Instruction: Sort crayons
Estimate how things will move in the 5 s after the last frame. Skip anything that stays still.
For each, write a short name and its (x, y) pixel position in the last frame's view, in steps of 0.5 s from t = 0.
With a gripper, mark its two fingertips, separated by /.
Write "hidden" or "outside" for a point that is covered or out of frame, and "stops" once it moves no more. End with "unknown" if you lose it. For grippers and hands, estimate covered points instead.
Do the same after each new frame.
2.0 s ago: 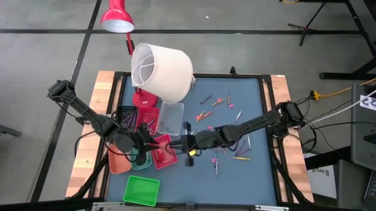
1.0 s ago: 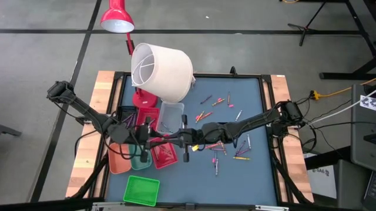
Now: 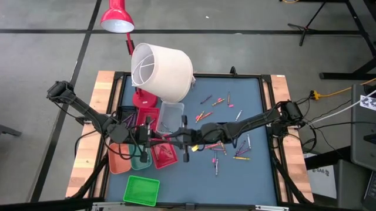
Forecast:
green crayon: (163, 139) (156, 143) (149, 148) (146, 151) (147, 152) stops
purple crayon: (219, 149) (219, 149) (219, 149) (219, 149) hidden hidden hidden hidden hidden hidden (174, 146)
robot's left gripper: (168, 140)/(168, 140) (159, 149)/(159, 150) (140, 154)/(140, 155) (137, 153)/(137, 154) (137, 152)/(138, 155) (138, 150)/(139, 154) (139, 150)/(140, 153) (148, 149)/(149, 152) (157, 146)/(158, 150) (158, 145)/(158, 149) (160, 140)/(161, 144)
robot's right gripper: (164, 141)/(164, 137) (176, 147)/(176, 141) (190, 148)/(190, 142) (205, 156)/(205, 150) (215, 160)/(214, 154) (221, 153)/(221, 147) (221, 154)/(221, 148) (221, 151)/(221, 151) (217, 153)/(217, 153) (201, 149)/(201, 149) (176, 145)/(176, 144)

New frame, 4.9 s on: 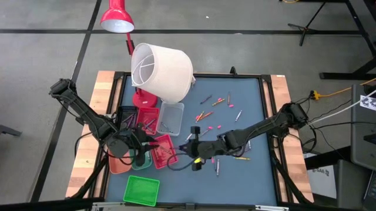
purple crayon: (175, 148) (170, 139) (167, 133) (167, 133) (167, 133) hidden hidden hidden hidden (130, 118) (130, 118)
robot's left gripper: (159, 142)/(159, 146) (167, 133)/(167, 137) (169, 130)/(169, 133) (169, 131)/(169, 132) (169, 131)/(169, 132) (167, 132)/(167, 133) (156, 132)/(156, 133) (140, 123)/(140, 123) (128, 119)/(128, 120) stops
robot's right gripper: (179, 147)/(179, 146) (173, 135)/(173, 134) (172, 135)/(172, 134) (172, 135)/(172, 134) (172, 135)/(173, 133) (179, 139)/(180, 132) (189, 140)/(190, 134) (188, 145)/(189, 139) (188, 147)/(189, 141) (197, 148)/(198, 143) (209, 151)/(209, 145)

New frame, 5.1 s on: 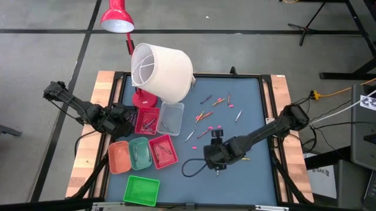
red-orange crayon: hidden (212, 147) (212, 147) (212, 147) (211, 147) (206, 146) (200, 145) (195, 144) (190, 141) (188, 138) (188, 138)
robot's left gripper: (127, 121)/(129, 122) (127, 120)/(129, 122) (132, 121)/(134, 122) (142, 122)/(144, 124) (160, 132)/(161, 135) (175, 141)/(176, 144) (179, 144)/(180, 148) (179, 144)/(180, 148) (185, 140)/(185, 144) (187, 136)/(188, 140) (188, 136)/(189, 139)
robot's right gripper: (212, 150)/(211, 144) (220, 145)/(220, 139) (217, 150)/(217, 144) (218, 149)/(219, 143) (218, 149)/(219, 145) (219, 147)/(219, 147) (210, 149)/(210, 148) (199, 147)/(199, 146) (194, 144)/(194, 143) (192, 141)/(192, 140) (192, 141)/(192, 140)

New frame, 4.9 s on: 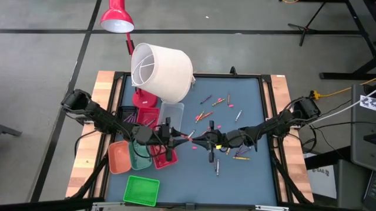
red-orange crayon: (188, 138) (187, 138) (182, 143) (152, 171) (125, 169) (120, 160) (120, 158) (117, 157) stops
robot's left gripper: (188, 136)/(189, 140) (188, 138)/(188, 138) (186, 144)/(186, 144) (155, 167)/(155, 168) (126, 171)/(127, 172) (123, 157)/(124, 157) (124, 156)/(125, 157) (122, 153)/(123, 154) (124, 149)/(127, 151) (126, 147)/(129, 149) (129, 146)/(131, 148)
robot's right gripper: (192, 141)/(192, 140) (192, 141)/(192, 140) (194, 145)/(194, 139) (197, 146)/(198, 141) (197, 146)/(198, 141) (197, 146)/(198, 141) (197, 146)/(198, 141) (198, 146)/(198, 141) (198, 144)/(198, 138) (203, 135)/(204, 130) (205, 135)/(205, 129)

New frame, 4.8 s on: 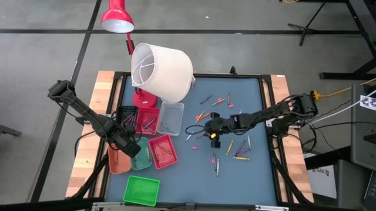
dark pink crayon: (203, 134) (203, 134) (203, 134) (202, 133) (197, 133) (190, 136) (183, 139) (179, 140) (177, 138) (177, 138) (172, 145)
robot's left gripper: (128, 146)/(130, 148) (130, 146)/(133, 148) (132, 146)/(135, 148) (138, 154)/(140, 156) (152, 148)/(153, 151) (157, 145)/(157, 149) (165, 144)/(166, 147) (175, 139)/(176, 144) (177, 135)/(177, 139) (177, 137)/(177, 137) (175, 146)/(175, 147)
robot's right gripper: (204, 135)/(204, 130) (206, 134)/(206, 129) (206, 135)/(206, 130) (205, 133)/(205, 133) (201, 135)/(201, 135) (191, 136)/(191, 136) (183, 140)/(183, 139) (181, 141)/(180, 140) (180, 140)/(180, 140) (180, 139)/(180, 138) (184, 143)/(184, 138)

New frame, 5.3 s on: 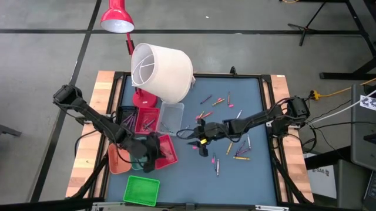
dark pink crayon: (164, 156) (157, 152) (157, 149) (157, 149) (157, 148) (157, 148) (157, 148) (157, 148) (157, 149) hidden hidden
light gray crayon: (184, 131) (184, 131) (184, 131) (184, 131) (184, 131) (184, 131) (184, 131) (184, 132) (188, 137) (181, 146) (179, 145)
robot's left gripper: (166, 156)/(166, 156) (160, 153)/(160, 153) (159, 152)/(159, 153) (158, 150)/(159, 153) (158, 150)/(159, 153) (158, 150)/(159, 153) (158, 150)/(159, 153) (158, 150)/(159, 153) (162, 146)/(163, 149) (171, 143)/(172, 146) (175, 145)/(176, 147)
robot's right gripper: (188, 143)/(188, 138) (189, 139)/(190, 134) (189, 138)/(189, 132) (189, 129)/(189, 124) (188, 130)/(188, 125) (189, 133)/(189, 129) (190, 132)/(189, 131) (191, 132)/(191, 132) (194, 136)/(194, 136) (186, 144)/(185, 144) (182, 142)/(182, 142)

